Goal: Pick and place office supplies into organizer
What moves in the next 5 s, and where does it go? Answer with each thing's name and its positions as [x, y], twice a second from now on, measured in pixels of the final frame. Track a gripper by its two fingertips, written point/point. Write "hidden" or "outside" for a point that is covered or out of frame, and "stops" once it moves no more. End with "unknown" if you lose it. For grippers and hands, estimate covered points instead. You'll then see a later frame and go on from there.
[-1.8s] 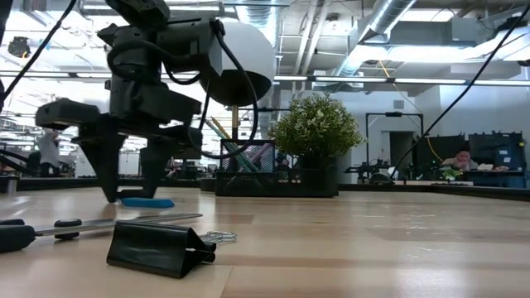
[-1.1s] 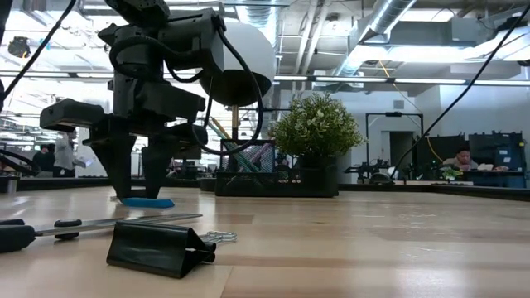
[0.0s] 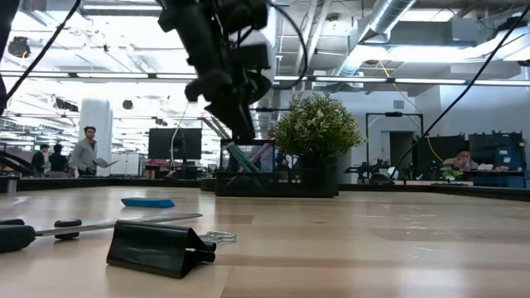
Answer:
large black binder clip: [168, 249] [168, 249] [168, 249] [168, 249] [168, 249] [169, 249] [175, 246] [187, 246] [200, 247] [210, 247] [218, 247]
robot's left gripper: [253, 139]/[249, 141] [258, 167]/[255, 174] [255, 165]/[253, 172] [246, 105]/[237, 89] [167, 3]/outside [97, 139]/[181, 52] [103, 216]/[163, 190] [142, 211]/[205, 181] [185, 202]/[267, 153] [169, 221]/[267, 174] [140, 290]/[253, 258]

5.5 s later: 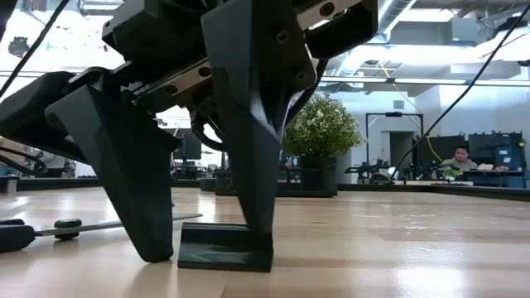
large black binder clip: [225, 247] [233, 246] [241, 245] [256, 243] [264, 243] [264, 243] [220, 243] [235, 236] stops
robot's left gripper: [127, 285]/[212, 269] [161, 281]/[232, 266] [194, 276]/[266, 256] [214, 272]/[304, 243] [202, 273]/[295, 246] [175, 276]/[260, 256] [147, 267]/[201, 262] [261, 153]/[305, 138] [362, 39]/outside [326, 155]/[405, 100] [270, 183]/[336, 142]
robot's right gripper: outside outside [460, 25]/[448, 47] [435, 123]/[434, 125] [413, 112]/[413, 112] outside outside outside outside outside outside

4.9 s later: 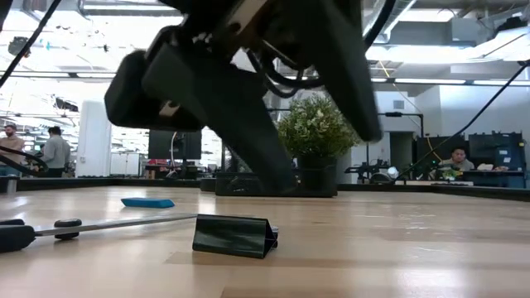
large black binder clip: [235, 236] [235, 236] [235, 236] [220, 224] [206, 214] stops
robot's left gripper: [284, 174]/[356, 126] [336, 222]/[420, 176] [294, 276]/[310, 273] [234, 224]/[234, 224] [276, 100]/[276, 100] [208, 128]/[235, 115] [198, 168]/[244, 159] [171, 198]/[215, 199] [181, 165]/[227, 161] [187, 179]/[234, 175] [182, 202]/[230, 202]

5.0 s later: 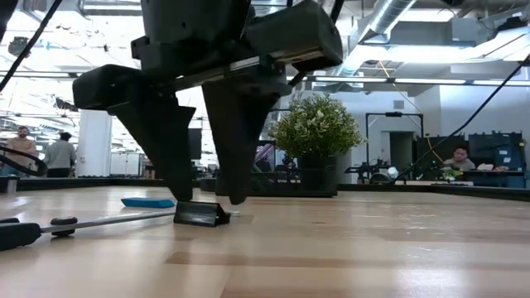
large black binder clip: [204, 214] [204, 209] [204, 204] [204, 204] [204, 204] [204, 204] [210, 205] [214, 205] [241, 174] [262, 154] hidden
robot's left gripper: [181, 205]/[229, 206] [159, 220]/[206, 226] [200, 185]/[230, 191] [193, 164]/[214, 175] [179, 186]/[207, 208] [185, 208]/[214, 228] [205, 216]/[228, 228] [217, 218]/[232, 225] [255, 150]/[267, 154] [248, 144]/[253, 149] [263, 150]/[273, 156]

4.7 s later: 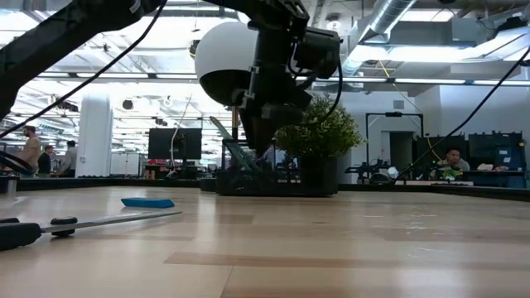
red and black scissors: [58, 228] [58, 228] [58, 228] [58, 228] [58, 228] [58, 228] [58, 228] [59, 228] [86, 205] [203, 87] [288, 8]
robot's left gripper: [249, 147]/[257, 154] [265, 155]/[278, 157] [257, 110]/[269, 106] [203, 64]/[203, 49] outside outside outside outside outside [107, 133]/[107, 132] outside

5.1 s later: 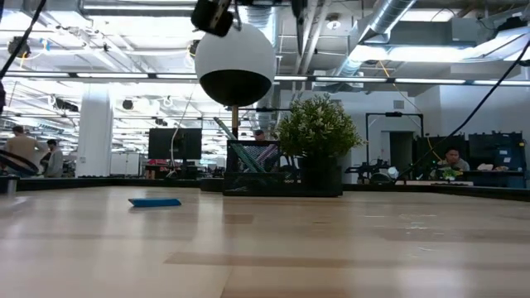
red and black scissors: [296, 4] [268, 63] [259, 76] [255, 92] [252, 101] [276, 86] [286, 107] [293, 129] [301, 150] [308, 172] [308, 172]
robot's left gripper: outside [250, 58]/[250, 57] [243, 71]/[243, 71] [240, 86]/[243, 84] [239, 97]/[241, 96] [267, 80]/[267, 80] [282, 106]/[282, 105] [311, 79]/[311, 78] outside outside outside
robot's right gripper: outside outside outside outside outside outside outside outside outside outside [405, 2]/[403, 2]

